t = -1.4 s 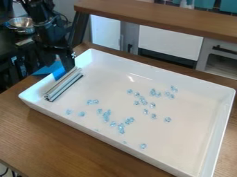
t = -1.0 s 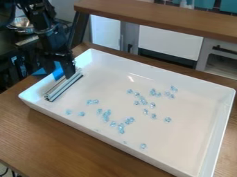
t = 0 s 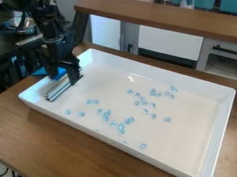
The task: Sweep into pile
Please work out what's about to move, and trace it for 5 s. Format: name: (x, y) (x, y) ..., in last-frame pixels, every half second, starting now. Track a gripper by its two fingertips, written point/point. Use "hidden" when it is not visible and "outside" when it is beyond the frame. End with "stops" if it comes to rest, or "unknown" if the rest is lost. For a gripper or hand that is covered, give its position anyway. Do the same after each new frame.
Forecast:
silver aluminum bar: (64, 84) (64, 85) (64, 86) (66, 91) (74, 98) (89, 106) (115, 116) (141, 128) (163, 137) (149, 94) (97, 68)
translucent blue beads: (130, 109) (130, 109) (130, 109) (130, 109) (131, 109) (133, 110) (140, 115) (151, 122) (165, 128) (171, 130) (171, 130)
black robot gripper: (53, 78)/(74, 84) (52, 82)/(68, 87) (51, 86)/(63, 91) (53, 91)/(63, 96) (61, 98)/(71, 104) (77, 106)/(88, 112) (102, 118)/(114, 124) (128, 130)/(141, 137) (149, 137)/(163, 143) (134, 98)/(147, 97) (85, 70)/(96, 71)

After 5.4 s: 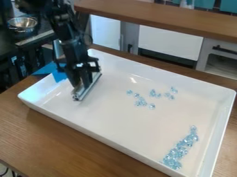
silver aluminum bar: (87, 85) (97, 89) (112, 92) (129, 94) (138, 94) (142, 93) (148, 91) (156, 93) (174, 114) (175, 119) (157, 101)
translucent blue beads: (171, 130) (173, 123) (174, 119) (175, 119) (176, 119) (176, 119) (177, 120) (178, 121) (187, 131) (195, 141) (195, 144)
white rectangular tray: (135, 109) (137, 105) stops
black robot gripper: (77, 87)/(87, 88) (90, 89)/(100, 90) (106, 91)/(117, 93) (123, 93)/(135, 94) (131, 93)/(144, 94) (133, 92)/(145, 94) (136, 89)/(147, 93) (143, 92)/(152, 97) (158, 111)/(168, 118) (160, 116)/(171, 123) (144, 99)/(155, 104)

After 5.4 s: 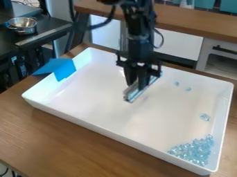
silver aluminum bar: (143, 86) (151, 90) (159, 91) (171, 98) (185, 104) (196, 109) (191, 118) (180, 129) (166, 104) (168, 91) (179, 95)
translucent blue beads: (195, 146) (195, 146) (195, 146) (196, 145) (198, 143) (199, 141) (197, 144) (197, 145) stops
black robot gripper: (131, 86)/(142, 90) (142, 88)/(154, 92) (152, 90)/(163, 93) (164, 95)/(175, 100) (175, 101)/(187, 106) (185, 105)/(196, 111) (178, 113)/(189, 120) (165, 122)/(175, 131) (151, 100)/(161, 107) (154, 88)/(165, 94) (168, 92)/(179, 97)

